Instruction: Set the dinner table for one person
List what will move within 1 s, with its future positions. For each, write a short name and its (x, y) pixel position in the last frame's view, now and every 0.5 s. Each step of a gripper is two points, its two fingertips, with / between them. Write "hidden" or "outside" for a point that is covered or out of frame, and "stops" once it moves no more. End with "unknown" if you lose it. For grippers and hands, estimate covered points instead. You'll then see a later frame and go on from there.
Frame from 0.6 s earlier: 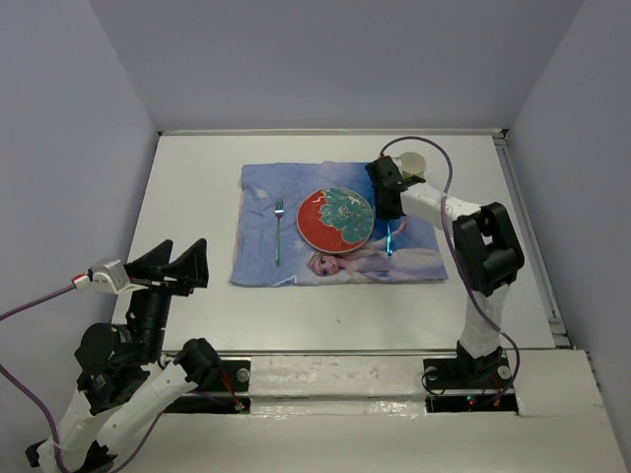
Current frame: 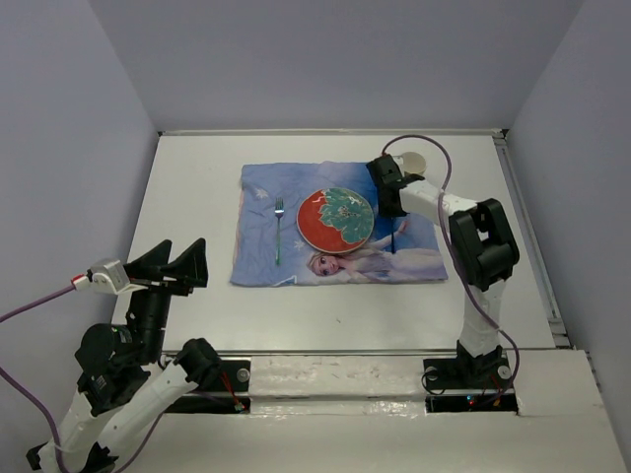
robot's left gripper: (168, 239)/(201, 237) (174, 236)/(208, 234) (209, 227)/(246, 228)
robot's right gripper: (390, 214)/(396, 214) (386, 203)/(399, 203) (406, 217)/(436, 209)

